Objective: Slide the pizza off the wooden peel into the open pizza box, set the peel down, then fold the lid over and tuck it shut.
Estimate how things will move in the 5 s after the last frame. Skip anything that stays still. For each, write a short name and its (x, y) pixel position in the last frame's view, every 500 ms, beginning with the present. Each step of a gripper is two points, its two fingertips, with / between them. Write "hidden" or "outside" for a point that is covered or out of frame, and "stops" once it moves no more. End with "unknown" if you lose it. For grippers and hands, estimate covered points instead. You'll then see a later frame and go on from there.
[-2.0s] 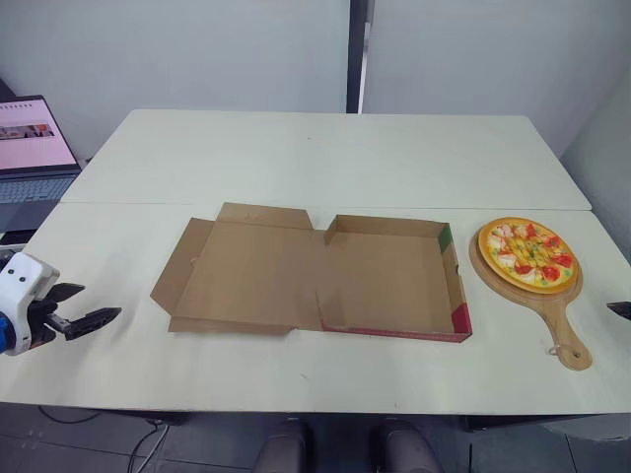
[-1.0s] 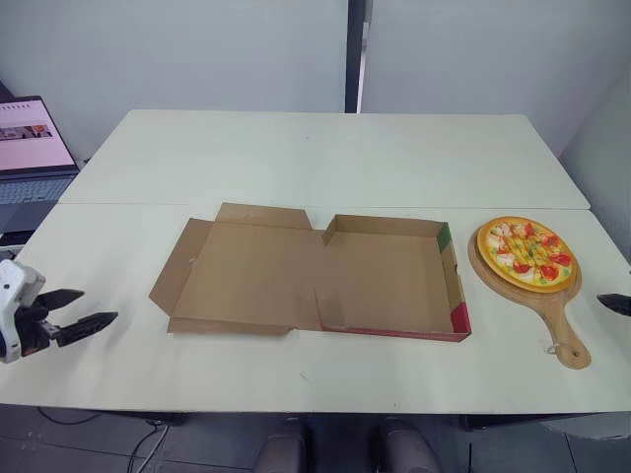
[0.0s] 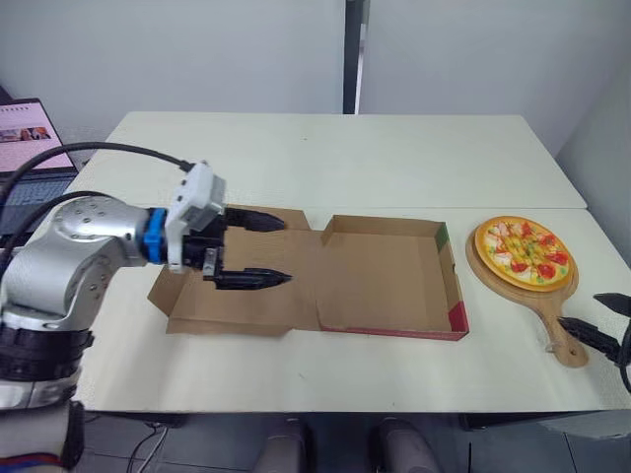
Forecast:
pizza: (527, 254) (527, 254) (526, 254) (521, 251) (538, 232) (520, 193) (455, 213) (438, 222) (421, 232) (378, 277) (380, 284)
wooden pizza peel: (531, 276) (531, 276) (530, 275) (526, 273) (542, 254) (528, 214) (471, 228) (458, 230) (445, 232) (454, 222) (507, 187)
left gripper: (287, 226)/(293, 278) (333, 237)/(329, 295) (340, 245)/(334, 307) (334, 229)/(331, 288) (328, 222)/(325, 280) (315, 219)/(314, 275) (301, 231)/(303, 284) (298, 238)/(299, 291) (294, 245)/(295, 299) (295, 246)/(295, 301) (301, 246)/(300, 301)
right gripper: (593, 296)/(557, 319) (591, 305)/(552, 317) (561, 311)/(535, 317) (555, 311)/(540, 316) (576, 293)/(563, 299) (571, 252)/(557, 260) (532, 245)/(520, 263) (520, 240)/(510, 260) (507, 236)/(501, 257) (516, 225)/(510, 247) (574, 200)/(563, 221)

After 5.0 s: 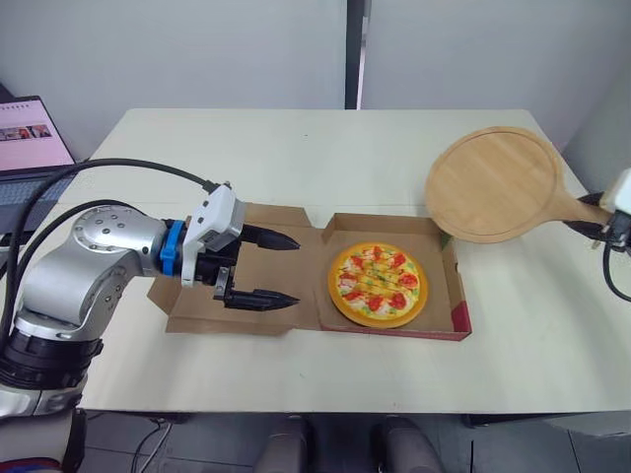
wooden pizza peel: (507, 187) (569, 237) (553, 273) (547, 275) stops
cardboard pizza box: (314, 274) (314, 274) (314, 274) (314, 274) (314, 274) (314, 274) (314, 274) (314, 270) (314, 264) (314, 258) (321, 251)
left gripper: (301, 246)/(300, 301) (336, 225)/(338, 281) (366, 214)/(372, 272) (354, 216)/(367, 269) (254, 235)/(277, 260) (188, 292)/(195, 298) (201, 300)/(201, 319) (210, 293)/(210, 316) (206, 286)/(207, 302) (202, 280)/(205, 287) (218, 270)/(221, 274)
right gripper: (574, 200)/(563, 221) (613, 282)/(597, 292) (586, 315)/(572, 320) (610, 301)/(572, 318) (498, 221)/(480, 264) (440, 201)/(434, 249) (430, 200)/(429, 248) (427, 202)/(428, 250) (425, 204)/(426, 252) (423, 206)/(423, 255) (438, 213)/(436, 247)

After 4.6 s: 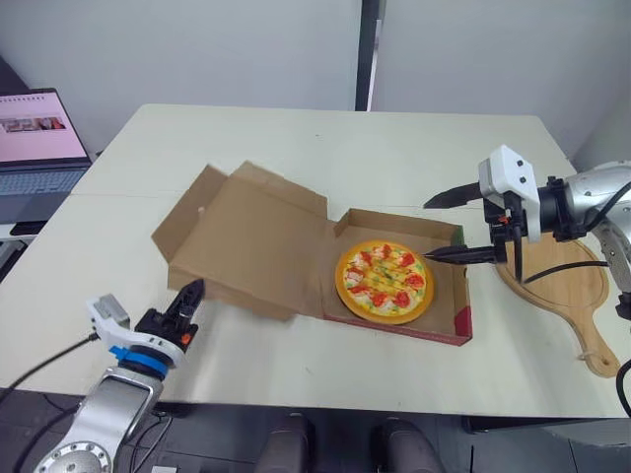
pizza: (384, 281) (382, 280) (381, 280) (366, 277) (348, 273) (329, 269) (329, 269) (332, 268) (333, 268) (365, 261) (386, 262)
cardboard pizza box: (314, 257) (323, 249) (333, 241) (336, 237) (338, 234) (339, 232) (339, 232) (341, 230) (342, 222) (382, 212) (414, 211)
left gripper: (201, 279)/(204, 284) (222, 267)/(225, 272) (242, 256)/(245, 260) (252, 230)/(255, 234) (259, 200)/(261, 204) (265, 170)/(267, 174) (264, 170)/(266, 174) (266, 169)/(268, 172) (267, 161)/(269, 165) (311, 158)/(313, 162) (345, 147)/(347, 151)
right gripper: (423, 207)/(423, 255) (441, 214)/(440, 245) (460, 221)/(456, 235) (448, 241)/(444, 249) (429, 263)/(425, 270) (409, 286)/(406, 291) (432, 201)/(421, 218) (429, 163)/(399, 181) (412, 154)/(408, 158) (450, 147)/(446, 150) (488, 158)/(484, 161)

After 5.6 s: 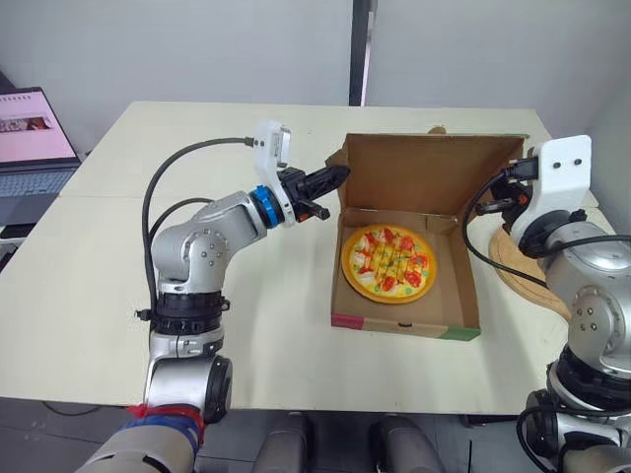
pizza: (388, 263) (385, 265) (385, 264) (382, 265) (379, 265) (376, 266) (376, 267) (376, 269) hidden hidden hidden
cardboard pizza box: (415, 229) (411, 241) (409, 260) (403, 267) (397, 270) (393, 272) (395, 273) (393, 280) stops
left gripper: (349, 167)/(350, 170) (342, 184)/(343, 188) (339, 203)/(340, 207) (334, 215)/(335, 219) (329, 225)/(330, 229) (325, 232)/(326, 236) (326, 229)/(327, 233) (321, 254)/(322, 258) (318, 265)/(319, 269) (320, 269)/(321, 272) (321, 270)/(322, 274)
right gripper: (495, 180)/(491, 184) (488, 197)/(484, 201) (482, 229)/(478, 233) (477, 241)/(473, 245) (471, 247)/(467, 251) (467, 249)/(463, 253) (470, 246)/(466, 250) (478, 279)/(474, 283) (480, 299)/(471, 305) (527, 303)/(501, 318) (494, 278)/(478, 289)

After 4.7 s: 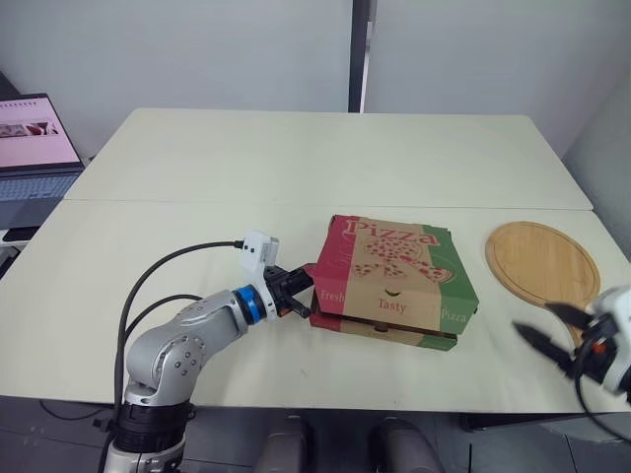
left gripper: (320, 270)/(321, 274) (321, 270)/(322, 274) (287, 259)/(305, 281) (342, 260)/(347, 270) (366, 263)/(366, 268) (369, 269)/(369, 273) (373, 271)/(373, 275) (378, 274)/(377, 278) (379, 279)/(378, 283) (379, 286)/(378, 290) (379, 289)/(378, 293)
right gripper: (545, 305)/(513, 323) (459, 261)/(456, 266) (444, 266)/(441, 271) (444, 267)/(441, 272) (452, 282)/(449, 286) (465, 304)/(462, 309) (496, 286)/(481, 305) (476, 281)/(458, 314) (450, 285)/(434, 323) (444, 284)/(428, 322) (436, 282)/(421, 320)

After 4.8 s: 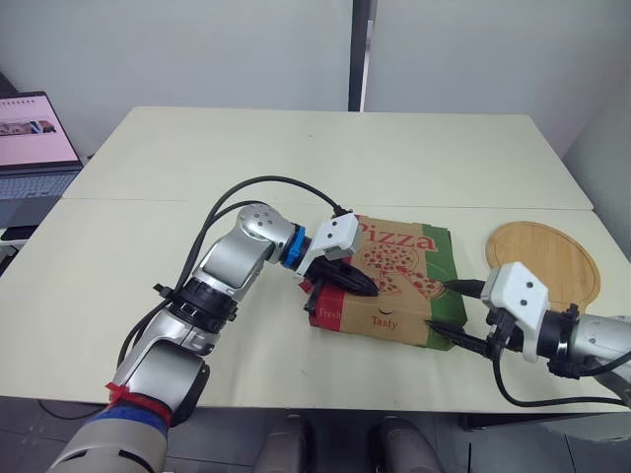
cardboard pizza box: (385, 282) (385, 281) (385, 281) (380, 276) stops
left gripper: (379, 290)/(378, 294) (381, 288)/(380, 292) (383, 287)/(382, 291) (385, 293)/(384, 297) (382, 299)/(381, 303) (380, 298)/(379, 302) (379, 297)/(378, 301) (378, 297)/(377, 301) (365, 284)/(364, 288) (352, 275)/(351, 279) (339, 270)/(338, 274)
right gripper: (441, 284)/(425, 321) (430, 278)/(416, 317) (419, 273)/(407, 313) (412, 269)/(399, 309) (431, 280)/(414, 317) (445, 286)/(433, 313) (459, 293)/(452, 308) (473, 300)/(471, 304) (401, 285)/(400, 289) (357, 276)/(356, 281) (354, 276)/(353, 281)

